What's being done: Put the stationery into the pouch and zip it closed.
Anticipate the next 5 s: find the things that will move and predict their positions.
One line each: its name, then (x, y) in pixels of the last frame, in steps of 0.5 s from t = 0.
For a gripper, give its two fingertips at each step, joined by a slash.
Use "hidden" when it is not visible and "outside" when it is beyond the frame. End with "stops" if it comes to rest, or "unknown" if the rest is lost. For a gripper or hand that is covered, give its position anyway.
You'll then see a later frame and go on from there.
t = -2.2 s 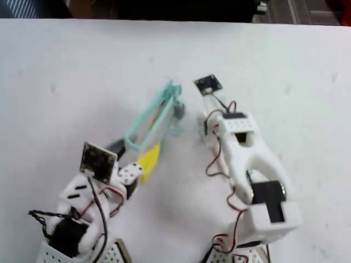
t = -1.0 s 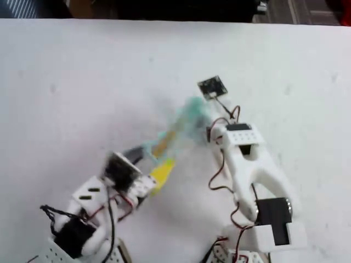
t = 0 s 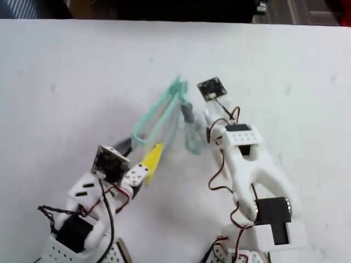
white and lavender pen: (215, 137) (215, 137) (215, 137) (215, 137) (215, 137) (212, 131) (226, 100) (227, 82) (212, 91) (190, 75) (166, 55)
orange pencil: (161, 116) hidden hidden hidden hidden hidden hidden hidden (163, 122) (164, 124) (165, 127)
right gripper: (206, 130)/(222, 125) (206, 130)/(221, 126) (208, 130)/(217, 127) (208, 130)/(216, 127) (208, 130)/(216, 127) (207, 125)/(214, 122) (220, 98)/(229, 95) (219, 81)/(230, 77) (203, 91)/(220, 84) (181, 76)/(196, 70) (159, 56)/(171, 54)

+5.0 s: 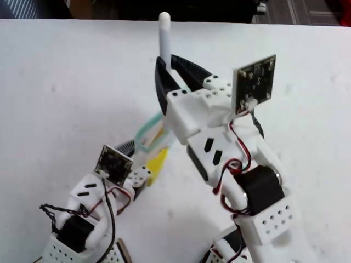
mesh pouch with teal trim: (161, 128) (161, 128) (161, 128) (161, 128) (161, 128) (161, 128) (157, 127) (150, 125) (143, 123) stops
white and lavender pen: (166, 55) (162, 56) (159, 56) (148, 117) (155, 137) (157, 137) hidden hidden hidden hidden hidden
orange pencil: (165, 127) (165, 127) (165, 127) (166, 124) (166, 124) (166, 122) (162, 119) (157, 120) (152, 122) stops
left gripper: (147, 138)/(168, 147) (147, 138)/(168, 147) (147, 138)/(168, 146) (147, 138)/(167, 147) (147, 138)/(167, 147) (146, 137)/(166, 145) (140, 137)/(163, 143) (132, 135)/(156, 139) (124, 133)/(149, 136) stops
right gripper: (159, 56)/(171, 54) (155, 56)/(167, 54) (151, 56)/(163, 54) (139, 117)/(150, 107) (155, 107)/(182, 84) (220, 80)/(239, 71) (259, 115)/(279, 106) (244, 139)/(263, 130) (229, 164)/(247, 154) (230, 166)/(247, 155) (232, 168)/(247, 158)

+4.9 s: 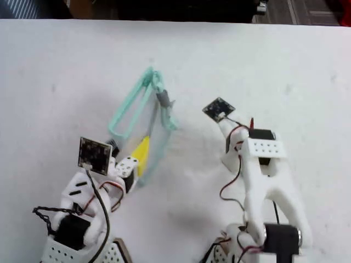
mesh pouch with teal trim: (143, 123) (144, 124) (150, 124) (156, 125) (164, 131) (166, 133) (163, 130) (158, 126) stops
green and white glue stick: hidden hidden hidden hidden (212, 99) (178, 91) (154, 90) (144, 96) hidden hidden hidden
orange pencil: (152, 122) (155, 123) (161, 127) (167, 130) (167, 130) (167, 132) hidden hidden hidden (163, 123) (163, 123)
left gripper: (124, 133)/(149, 136) (126, 134)/(150, 137) (133, 135)/(156, 141) (139, 137)/(161, 144) (148, 141)/(169, 148) (151, 142)/(170, 150) (149, 142)/(168, 150) (145, 140)/(165, 148) stops
right gripper: (231, 167)/(248, 157) (238, 159)/(249, 151) (247, 128)/(261, 121) (256, 96)/(273, 90) (207, 96)/(234, 86) (165, 88)/(188, 80) (143, 89)/(162, 81) (133, 95)/(150, 86) (150, 100)/(177, 83) (166, 107)/(202, 85) (149, 120)/(187, 107)

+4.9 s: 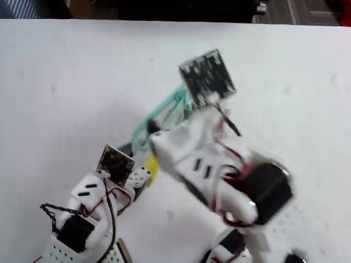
mesh pouch with teal trim: (160, 126) (160, 126) (158, 126) (163, 124) (193, 123) (204, 125) (210, 128) (215, 130) (210, 135) (205, 139) (202, 147)
white and lavender pen: hidden hidden hidden hidden hidden hidden hidden (215, 134) (211, 138) (207, 141) (205, 151)
orange pencil: (163, 123) hidden hidden hidden hidden hidden hidden (212, 126) (209, 130) (206, 134) (205, 143)
left gripper: (145, 140)/(165, 147) (145, 140)/(165, 147) (143, 140)/(164, 146) (144, 142)/(167, 155) (128, 140)/(156, 153) (136, 145)/(161, 159) (151, 153)/(173, 168) (166, 162)/(184, 176) (160, 153)/(181, 172) (154, 145)/(178, 167) (155, 139)/(178, 165)
right gripper: (150, 120)/(189, 107) (145, 122)/(178, 105) (153, 117)/(169, 109) (167, 114)/(176, 110) (196, 123)/(204, 117) (206, 133)/(212, 127) (209, 144)/(213, 136) (212, 154)/(214, 145) (210, 157)/(212, 147) (207, 161)/(209, 148) (205, 170)/(207, 157)

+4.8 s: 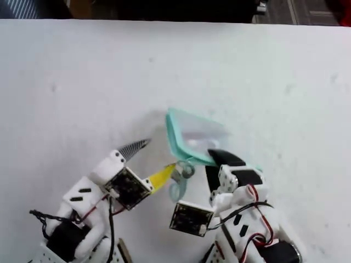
mesh pouch with teal trim: (202, 141) (203, 155) (206, 157) (212, 149) (210, 152) (207, 161) (201, 170) (193, 179) (193, 172) (196, 156) (184, 139)
white and lavender pen: (205, 144) (205, 161) (207, 161) (213, 151) hidden hidden hidden hidden hidden hidden hidden
orange pencil: (204, 136) (206, 153) (206, 154) (210, 146) hidden (208, 158) (204, 168) (195, 178) hidden hidden hidden
left gripper: (151, 140)/(177, 164) (161, 137)/(180, 168) (177, 151)/(188, 184) (180, 158)/(185, 177) (184, 162)/(182, 174) (181, 159)/(185, 179) (171, 150)/(186, 190) (173, 155)/(185, 201) (178, 159)/(186, 198) (184, 152)/(180, 182) (173, 130)/(177, 152)
right gripper: (206, 163)/(208, 150) (203, 181)/(205, 169) (203, 180)/(204, 168) (206, 165)/(209, 152) (205, 168)/(208, 151) (202, 181)/(203, 164) (196, 189)/(195, 172) (188, 196)/(184, 179) (185, 191)/(182, 171) (185, 180)/(187, 152) (195, 140)/(208, 102)

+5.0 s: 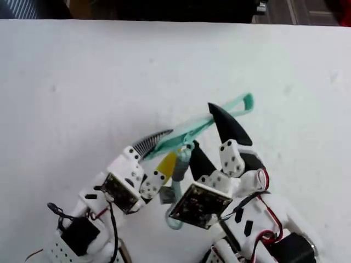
mesh pouch with teal trim: (184, 139) (182, 113) (182, 118) (182, 124) (180, 132) (178, 141) (176, 142) (173, 143) (174, 142) (174, 139) (172, 136)
left gripper: (173, 130)/(177, 152) (175, 108)/(188, 113) (175, 115)/(188, 118) (177, 121)/(189, 125) (177, 129)/(190, 134) (177, 137)/(190, 144) (174, 140)/(188, 146) (171, 142)/(185, 147) (169, 137)/(182, 143) (168, 137)/(180, 140) (165, 137)/(176, 139)
right gripper: (195, 140)/(208, 102) (227, 104)/(267, 82) (238, 117)/(275, 103) (224, 135)/(249, 122) (207, 137)/(223, 126) (190, 134)/(200, 125) (188, 137)/(198, 128) (187, 140)/(196, 130) (186, 139)/(196, 131) (186, 138)/(195, 130) (183, 121)/(192, 113)

